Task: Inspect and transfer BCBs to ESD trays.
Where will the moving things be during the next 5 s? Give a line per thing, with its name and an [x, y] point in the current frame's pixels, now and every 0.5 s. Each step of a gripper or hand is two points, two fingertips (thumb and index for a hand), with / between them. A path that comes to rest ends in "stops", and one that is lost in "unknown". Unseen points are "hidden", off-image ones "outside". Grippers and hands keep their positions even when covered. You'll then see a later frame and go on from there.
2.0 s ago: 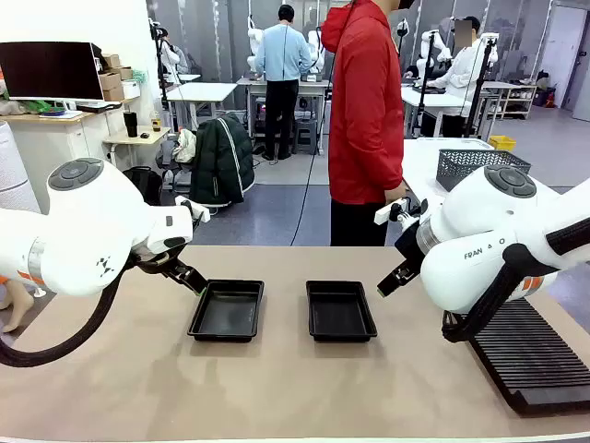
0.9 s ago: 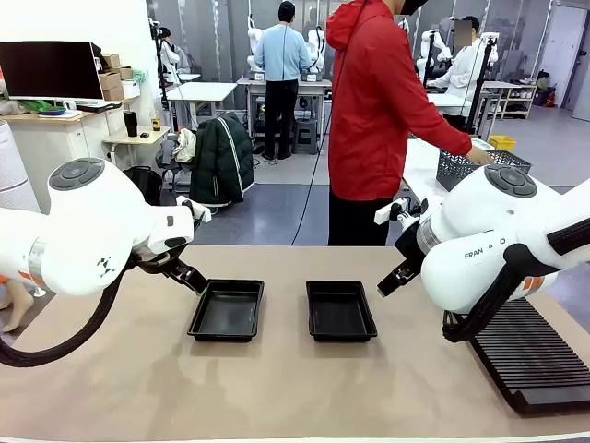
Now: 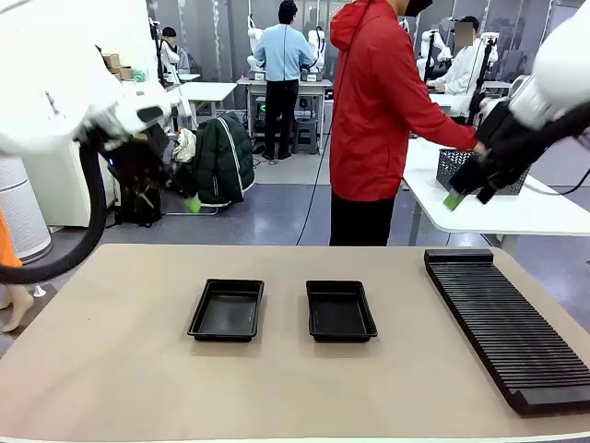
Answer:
green circuit board: hidden [481, 97] [471, 98] [469, 108] [467, 120] [465, 120] [464, 120] [464, 115] [462, 117] [459, 122] [458, 121]
hand on the left: [488, 150]/[490, 159] [483, 90]/[486, 96] [472, 89]/[476, 96] [461, 101]/[465, 108] [450, 117]/[452, 122] [456, 116]/[459, 121] [463, 114]/[466, 120] [464, 112]/[468, 117] [463, 112]/[465, 118] [457, 115]/[460, 126] [459, 116]/[464, 127]
hand on the right: outside [440, 90]/[445, 89] [459, 89]/[469, 86] [458, 103]/[474, 97] [454, 119]/[474, 110] [451, 115]/[466, 110] [449, 112]/[458, 111] [449, 109]/[458, 110] [447, 110]/[456, 111] outside [439, 109]/[447, 109]
robot's left gripper: [196, 207]/[160, 201] [170, 146]/[127, 152] [148, 108]/[102, 124] [141, 102]/[93, 120] [142, 99]/[93, 117] [142, 99]/[93, 117] [142, 99]/[93, 117] [144, 108]/[94, 125] [140, 106]/[88, 123] [139, 102]/[86, 119] [138, 103]/[84, 117]
robot's right gripper: [482, 199]/[452, 203] [537, 168]/[509, 152] [560, 149]/[529, 118] [569, 136]/[537, 104] [582, 124]/[549, 93] outside/[558, 97] stops

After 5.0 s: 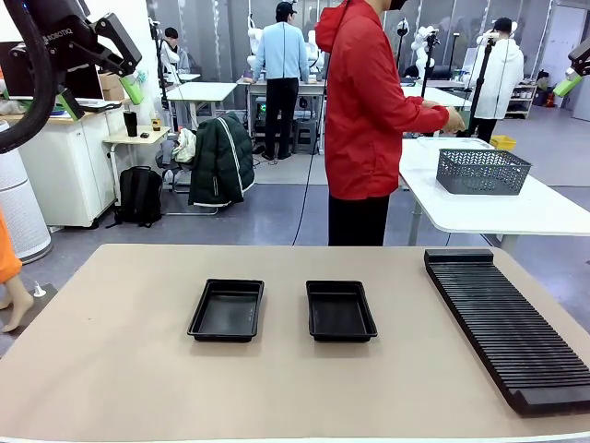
green circuit board: [458, 121] [462, 117] [466, 116] [466, 116] [464, 116] [460, 117] [442, 120] [430, 144] [448, 167] [481, 251] [494, 288]
hand on the left: [459, 116]/[464, 127] [464, 116]/[466, 121] [465, 117]/[467, 121] [465, 117]/[467, 121] [465, 114]/[465, 119] [460, 114]/[460, 121] [440, 117]/[442, 126] [391, 151]/[391, 168] [321, 215]/[317, 222] [310, 218]/[307, 226] [307, 220]/[304, 228]
hand on the right: [439, 109]/[447, 109] outside outside outside outside [428, 113]/[435, 113] [437, 108]/[444, 110] [431, 133]/[439, 136] [453, 155]/[460, 160] [481, 235]/[489, 242] [493, 273]/[500, 282]
robot's left gripper: [138, 103]/[84, 117] [139, 102]/[85, 113] [139, 101]/[85, 113] [133, 95]/[81, 110] [127, 92]/[81, 113] [123, 94]/[78, 116] stops

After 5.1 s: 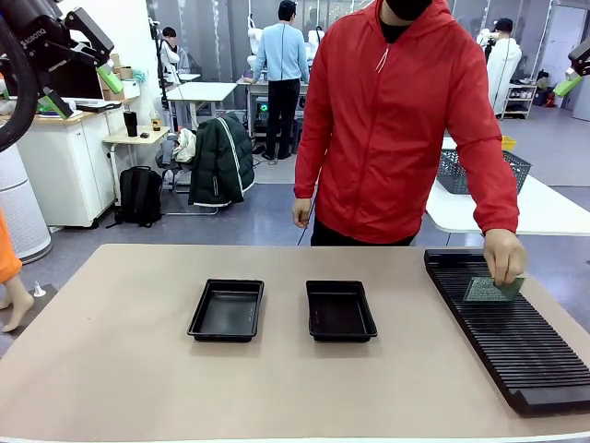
hand on the left: [307, 220]/[304, 228] [297, 227]/[294, 234] [285, 232]/[283, 241] [315, 233]/[312, 242] [362, 217]/[358, 225] [442, 174]/[443, 184] [480, 156]/[480, 165] [480, 164]/[483, 172] [484, 147]/[488, 155] [489, 103]/[493, 112] [478, 98]/[481, 107]
hand on the right: [493, 275]/[500, 284] [474, 221]/[481, 230] [421, 201]/[426, 208] [408, 196]/[412, 204] [392, 198]/[392, 207] outside outside outside outside outside outside
robot's right gripper: outside/[559, 96] outside/[559, 96] outside/[557, 98] [549, 150]/[532, 143] [524, 191]/[526, 207] [503, 230]/[515, 258] [492, 251]/[506, 280] [488, 265]/[504, 293] [486, 268]/[502, 295] [486, 267]/[502, 295] [487, 273]/[501, 296]

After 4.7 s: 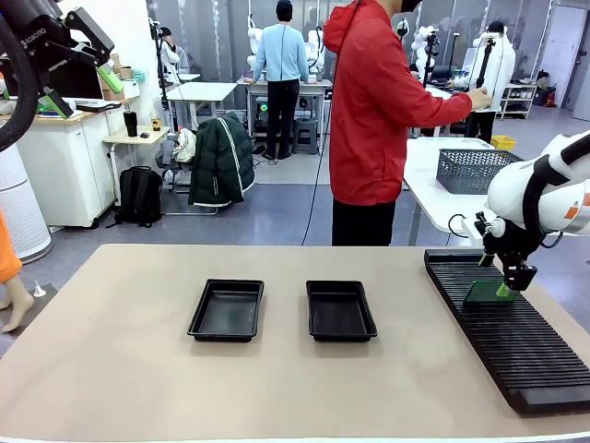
green circuit board: [495, 292] [495, 292] [495, 292] [495, 292] [495, 292] [499, 285] [509, 268] [519, 250] [533, 224] [553, 184] [557, 176]
green circuit board: [486, 102] [484, 109] [482, 117] [478, 121] [472, 119] [466, 119] [464, 119] stops
hand on the left: [486, 90]/[490, 100] [473, 103]/[474, 112] [460, 115]/[459, 124] [451, 123]/[448, 132] [447, 125]/[444, 134] [446, 124]/[443, 133] [451, 120]/[451, 128] [457, 116]/[458, 123] [460, 113]/[461, 120] stops
hand on the right: outside outside outside [464, 121]/[486, 107] [458, 121]/[481, 105] [453, 120]/[473, 108] [451, 116]/[466, 108] [448, 112]/[459, 109] [445, 110]/[454, 109] [444, 110]/[452, 109] [441, 110]/[449, 110]
robot's right gripper: [484, 268]/[500, 295] [490, 275]/[503, 297] [491, 279]/[502, 297] [491, 282]/[499, 296] [492, 285]/[497, 293] [493, 289]/[495, 292] [495, 289]/[495, 290] [504, 272]/[504, 272] [542, 212]/[543, 212] [562, 177]/[562, 177] [562, 173]/[562, 174]

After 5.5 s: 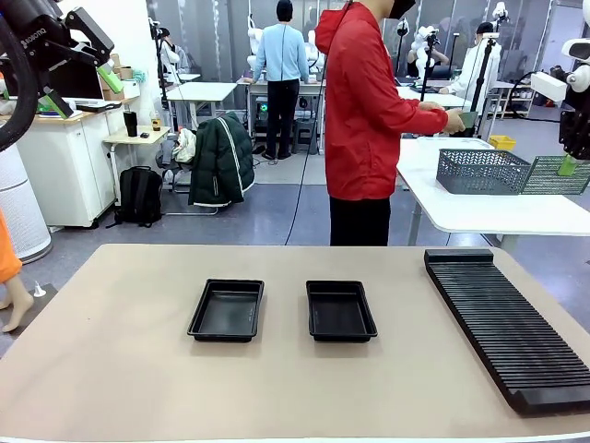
green circuit board: [557, 175] [557, 185] [548, 211] [489, 221] [406, 244] [318, 261] [244, 275] [215, 291] [209, 302] [213, 308] [217, 311]
green circuit board: [465, 120] [467, 117] [469, 116] [468, 112] [437, 125] [395, 157] [450, 177] [486, 233] [487, 268] [485, 277] [484, 279]
hand on the left: [462, 112]/[464, 126] [466, 116]/[466, 122] [466, 117]/[466, 122] [469, 108]/[466, 118] [439, 114]/[440, 126] [388, 153]/[383, 165] outside outside outside outside outside
hand on the right: [437, 111]/[446, 111] outside outside outside outside [404, 150]/[412, 151] [451, 164]/[459, 171] [485, 217]/[494, 225] [487, 254]/[495, 264] [485, 259]/[496, 268] outside
robot's right gripper: [562, 173]/[562, 174] [562, 180]/[562, 181] [552, 207]/[552, 207] [491, 216]/[491, 215] [402, 240]/[401, 240] [315, 257]/[315, 256] [247, 268]/[246, 267] [217, 282]/[216, 281] [215, 292]/[215, 291] [215, 300]/[214, 300] [223, 303]/[222, 303]

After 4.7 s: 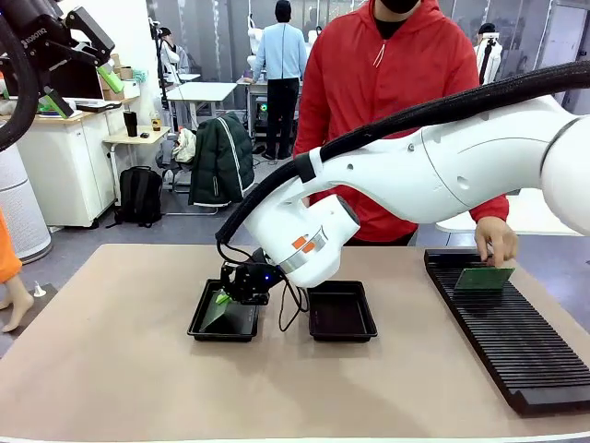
green circuit board: [216, 310] [218, 312] [218, 312] [224, 314] stops
robot's right gripper: [218, 302]/[218, 302] [223, 305]/[222, 305] [222, 305]/[222, 304] [233, 308]/[219, 298] [257, 292]/[225, 277] [278, 275]/[240, 267] stops

